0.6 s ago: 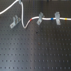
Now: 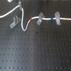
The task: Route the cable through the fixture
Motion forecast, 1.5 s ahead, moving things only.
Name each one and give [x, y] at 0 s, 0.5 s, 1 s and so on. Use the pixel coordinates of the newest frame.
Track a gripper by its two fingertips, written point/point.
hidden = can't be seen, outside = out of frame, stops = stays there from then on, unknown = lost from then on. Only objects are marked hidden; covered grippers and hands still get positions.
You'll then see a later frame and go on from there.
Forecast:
white cable with colored bands: [28, 25] [27, 25] [27, 22] [27, 22]
robot gripper: [21, 10]/[23, 10] [18, 10]/[20, 10] [14, 9]/[16, 8] [13, 9]/[15, 8]

